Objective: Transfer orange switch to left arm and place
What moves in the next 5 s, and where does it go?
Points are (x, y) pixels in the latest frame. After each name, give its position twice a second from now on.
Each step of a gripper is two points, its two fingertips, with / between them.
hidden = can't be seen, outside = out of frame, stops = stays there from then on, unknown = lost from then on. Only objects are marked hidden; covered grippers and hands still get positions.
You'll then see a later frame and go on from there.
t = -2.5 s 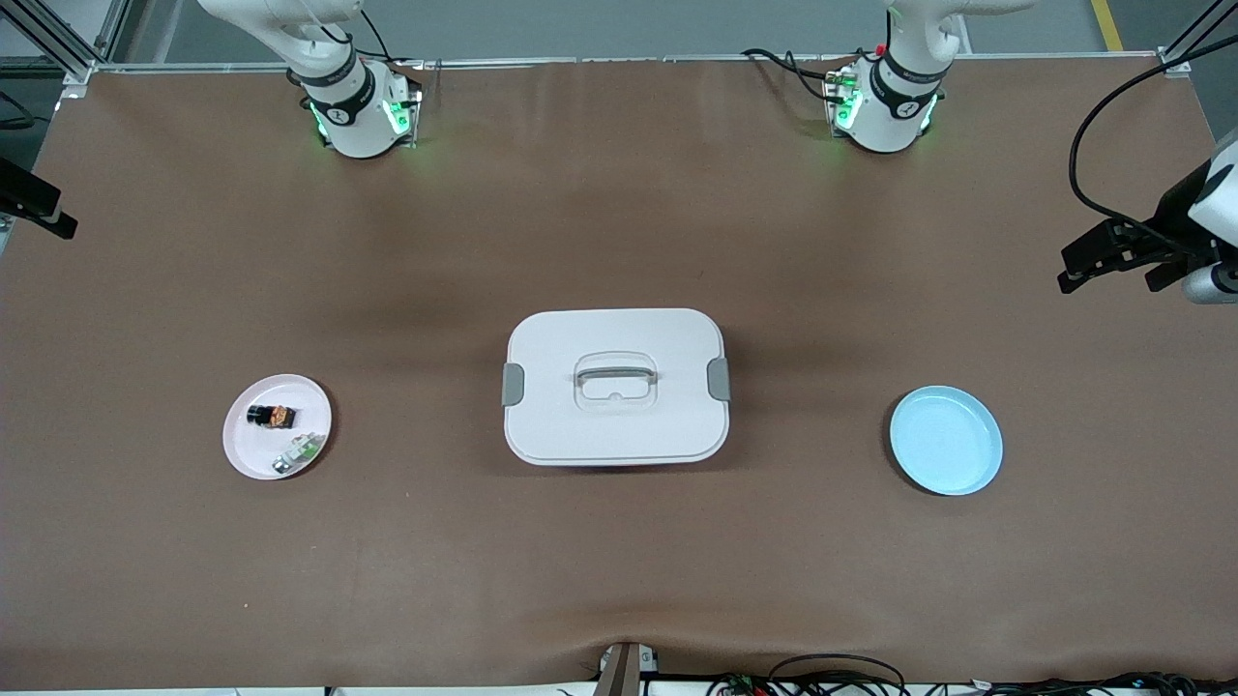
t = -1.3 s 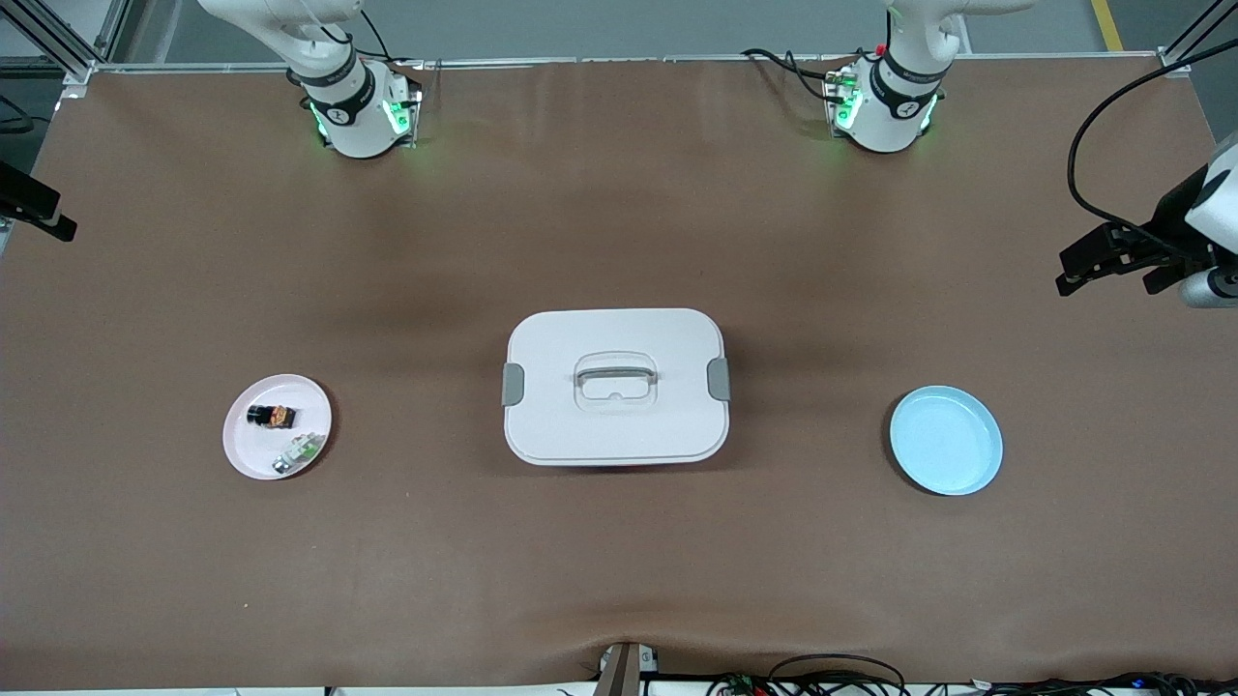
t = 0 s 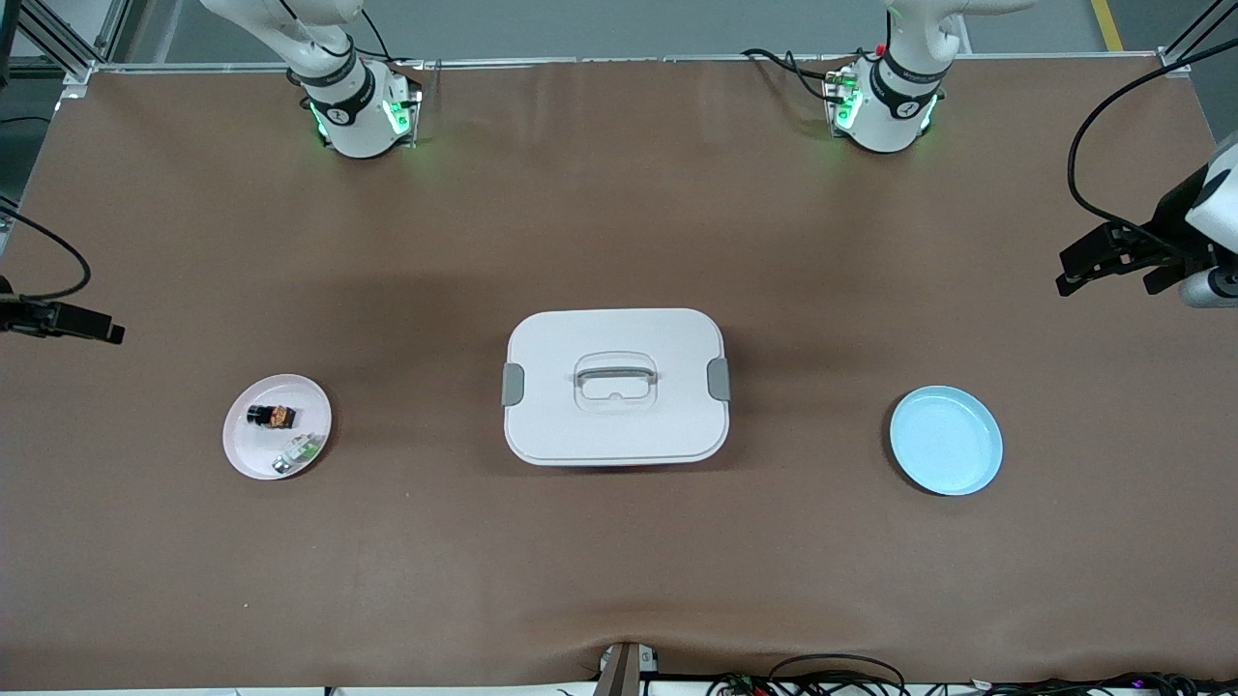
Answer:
robot's right gripper: (47, 328)/(116, 334) (87, 362)/(150, 368) (134, 390)/(191, 396) (167, 399)/(220, 405) (207, 414)/(256, 420) (228, 416)/(276, 423) (242, 415)/(289, 423) (236, 416)/(285, 422) (239, 416)/(287, 422) (243, 414)/(290, 420) (250, 413)/(291, 418)

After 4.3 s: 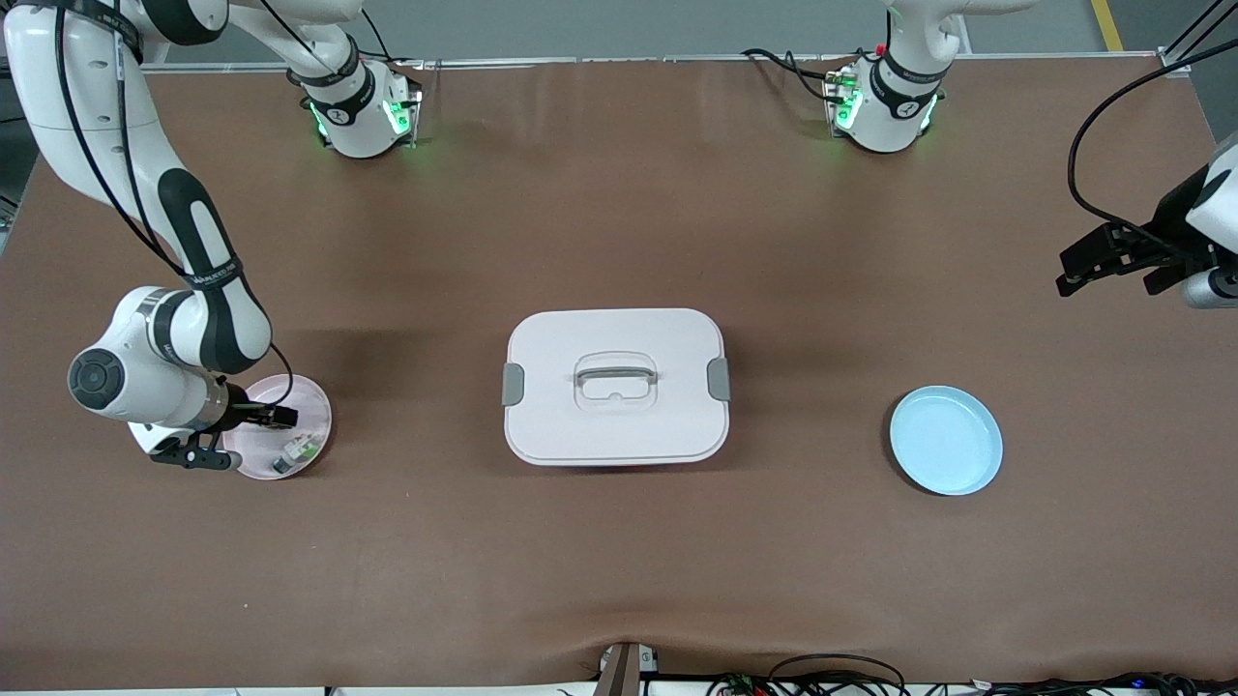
orange and black switch: (271, 416) (271, 416) (274, 416) (275, 409) (265, 398) (270, 386) (290, 376) (335, 370) (375, 373) (404, 377) (421, 379)
robot's left gripper: (1063, 290)/(1143, 288) (1063, 290)/(1143, 288) (1063, 290)/(1143, 288) (1063, 290)/(1143, 288) (1063, 290)/(1143, 288) (1057, 290)/(1137, 289) (1047, 288)/(1127, 289) (1010, 282)/(1080, 288) (934, 276)/(1004, 293) (875, 311)/(934, 331) (770, 313)/(833, 340)
robot's right gripper: (242, 414)/(289, 420) (244, 414)/(291, 419) (254, 413)/(290, 417) (257, 401)/(292, 406) (237, 384)/(273, 396) (256, 367)/(282, 393) (283, 353)/(299, 392) (341, 345)/(352, 392) (381, 345)/(386, 397) (419, 352)/(421, 405) (432, 348)/(431, 403)

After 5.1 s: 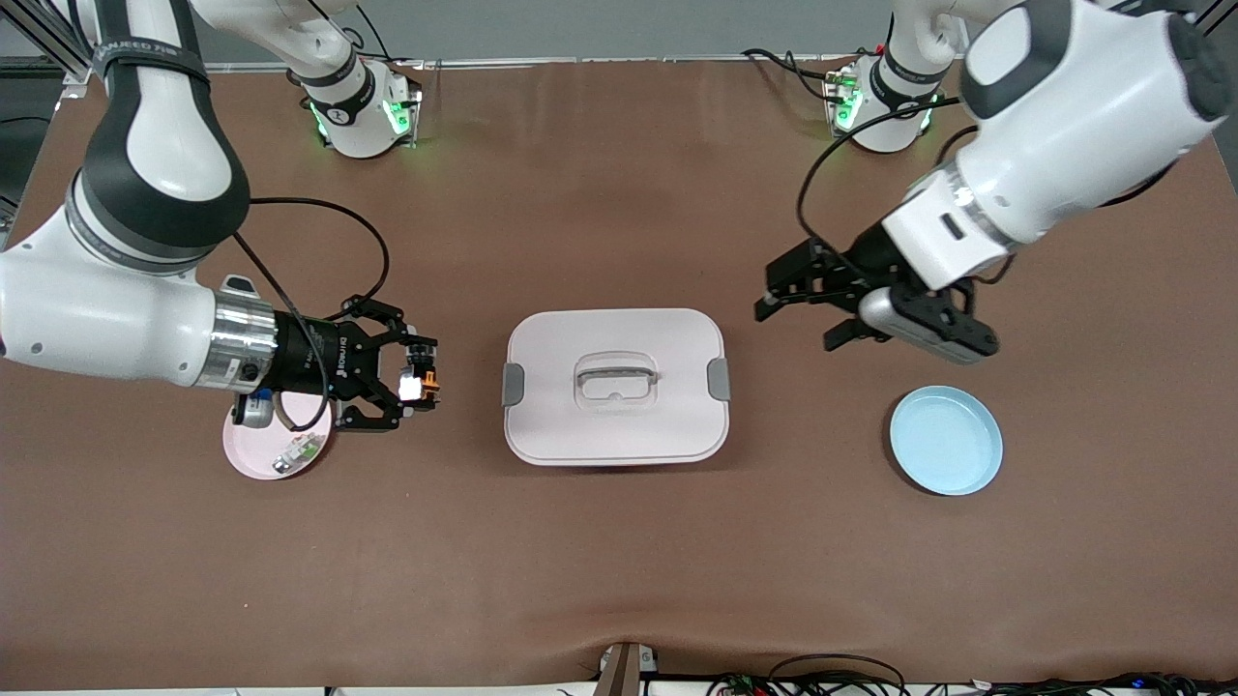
orange and black switch: (424, 379) (446, 378) (464, 377) (464, 377) (464, 377) (464, 377) (465, 377) (471, 375) (497, 362) stops
robot's left gripper: (756, 316)/(819, 343) (748, 330)/(809, 350) (709, 296)/(767, 308) (628, 286)/(683, 291) (549, 325)/(600, 328) (492, 328)/(543, 332) (477, 323)/(529, 330) (470, 350)/(525, 360) (466, 349)/(522, 360) (466, 351)/(514, 360) (475, 356)/(496, 360)
robot's right gripper: (436, 348)/(434, 404) (452, 350)/(448, 404) (480, 347)/(476, 400) (480, 347)/(475, 400) (480, 347)/(475, 400) (480, 347)/(475, 399) (480, 348)/(475, 399) (483, 345)/(479, 396) (510, 329)/(510, 380) stops

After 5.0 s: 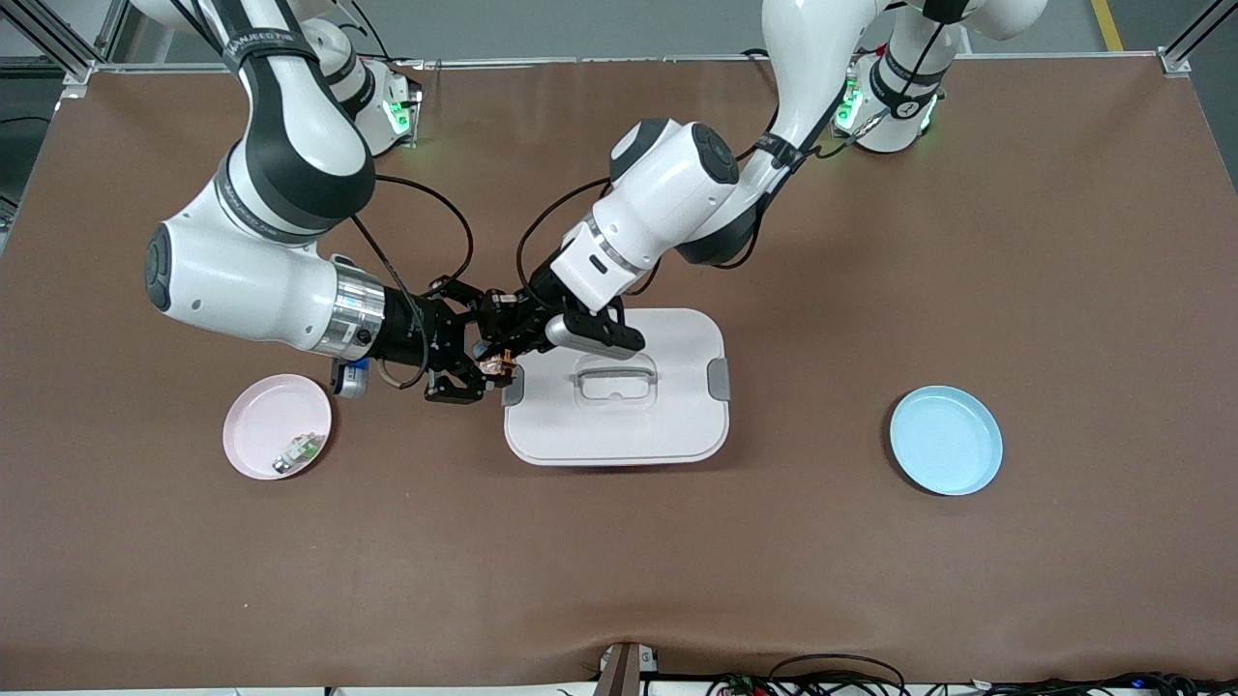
orange and black switch: (497, 362) (495, 361) (493, 360) (519, 342) (620, 278) (783, 236) (901, 259) (1018, 283) (1032, 315) (1046, 347) (1022, 374)
robot's left gripper: (475, 356)/(496, 360) (475, 356)/(496, 360) (471, 353)/(492, 358) (497, 331)/(519, 337) (598, 267)/(620, 273) (764, 221)/(787, 227) (894, 240)/(919, 240) (992, 276)/(1015, 269) (1043, 329)/(1055, 311) (1041, 369)/(1046, 347) (1021, 402)/(1021, 379)
robot's right gripper: (509, 329)/(509, 380) (506, 325)/(507, 382) (490, 323)/(493, 389) (401, 308)/(420, 367) (338, 300)/(377, 344) (248, 325)/(307, 344) (179, 340)/(248, 347) (103, 337)/(175, 336) (57, 333)/(129, 337) (15, 326)/(93, 331) outside/(81, 311)

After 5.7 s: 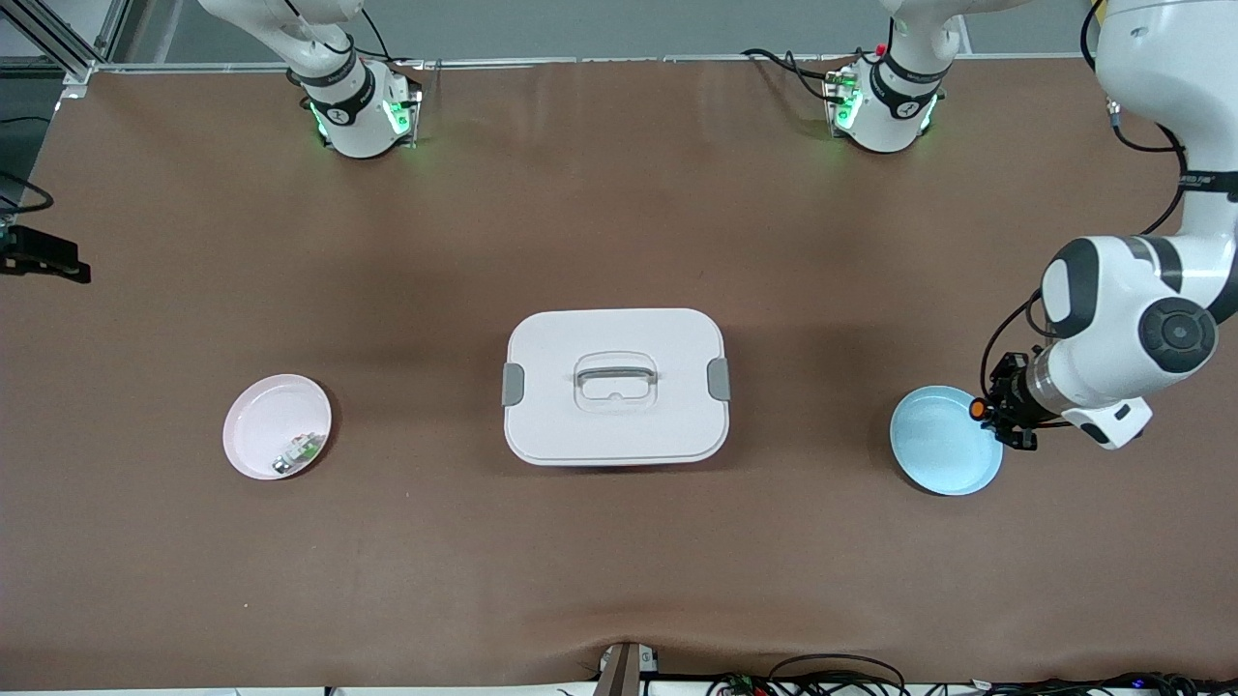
orange and black switch: (988, 412) (976, 419) (963, 426) (950, 433) stops
robot's left gripper: (988, 427)/(986, 406) (964, 432)/(962, 412) (952, 443)/(951, 424) (947, 448)/(946, 430) (949, 451)/(948, 432) (953, 462)/(951, 429) (962, 477)/(958, 428) (966, 484)/(961, 431) (965, 486)/(961, 434) (960, 482)/(968, 432) (948, 462)/(985, 430)
robot's right gripper: outside/(85, 275) outside/(62, 233) outside/(75, 232) (1, 227)/(87, 225) (4, 228)/(90, 226) (10, 230)/(93, 228) (19, 232)/(100, 233) stops

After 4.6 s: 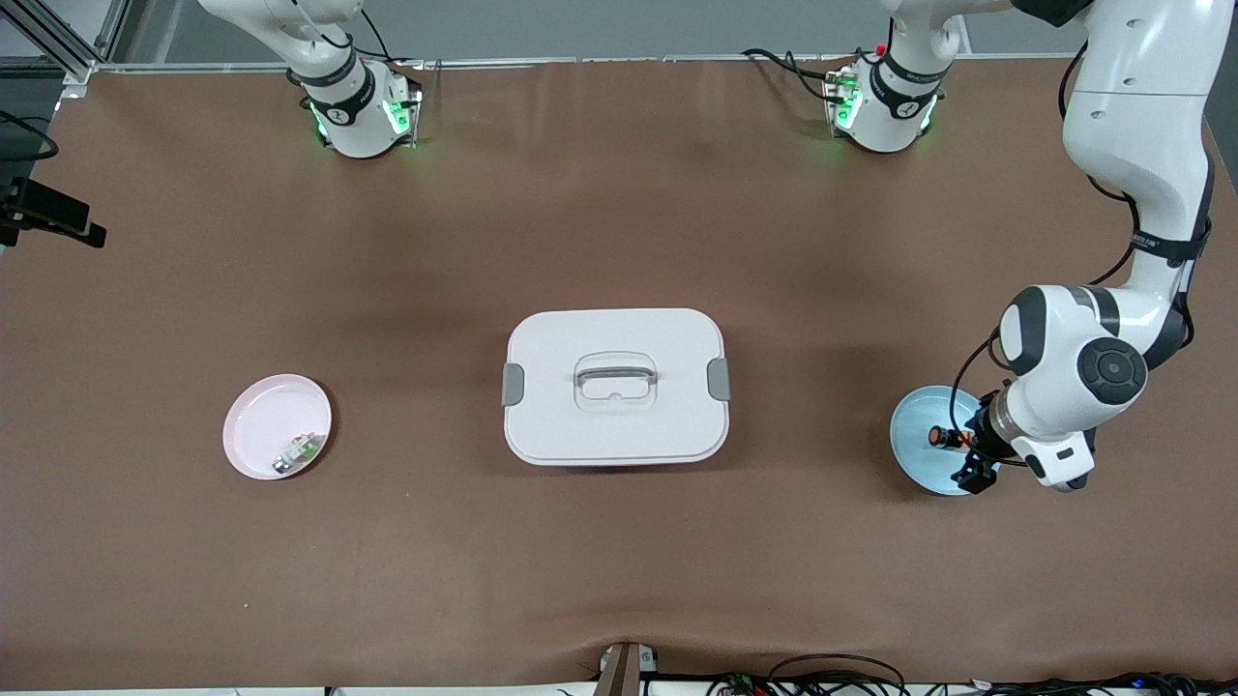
robot's left gripper: (959, 479)/(970, 430) (948, 460)/(987, 431) (948, 456)/(999, 443) (977, 466)/(1035, 456) (1043, 394)/(1110, 383) (1072, 314)/(1145, 304) (1073, 282)/(1145, 272) (1055, 268)/(1125, 258) (1051, 265)/(1121, 255) (1064, 282)/(1137, 273) (1086, 297)/(1167, 292)

